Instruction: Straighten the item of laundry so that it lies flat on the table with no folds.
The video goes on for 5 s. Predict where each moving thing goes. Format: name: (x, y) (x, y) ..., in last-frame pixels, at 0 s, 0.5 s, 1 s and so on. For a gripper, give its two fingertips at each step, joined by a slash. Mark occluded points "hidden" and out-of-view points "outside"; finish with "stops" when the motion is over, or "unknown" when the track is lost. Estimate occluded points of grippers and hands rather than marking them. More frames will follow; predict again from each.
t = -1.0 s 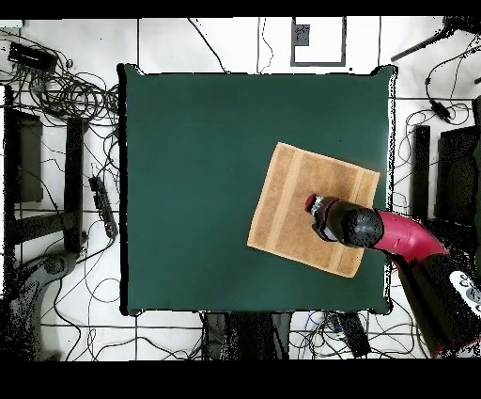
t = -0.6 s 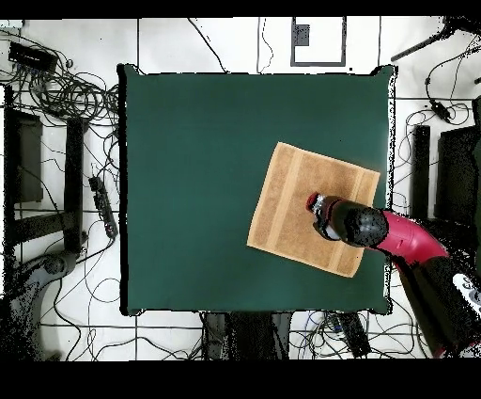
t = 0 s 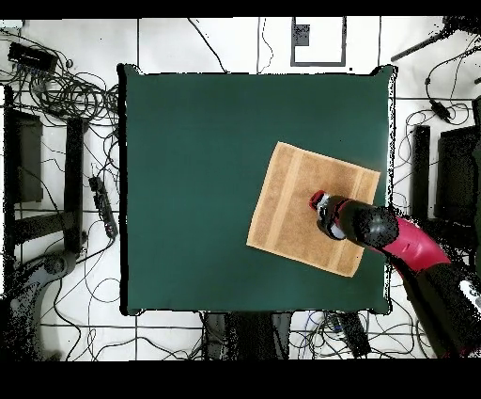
tan striped towel: (314, 209) (314, 209) (302, 204) (274, 198) (262, 197) (263, 197) stops
gripper: (313, 200)/(313, 200) (313, 199)/(313, 199) (299, 194)/(299, 194) (262, 188)/(262, 188) (252, 189)/(252, 189) (252, 189)/(252, 189) (264, 185)/(264, 185) (292, 179)/(292, 179) (308, 184)/(308, 184) (324, 183)/(324, 183) (335, 177)/(335, 177)

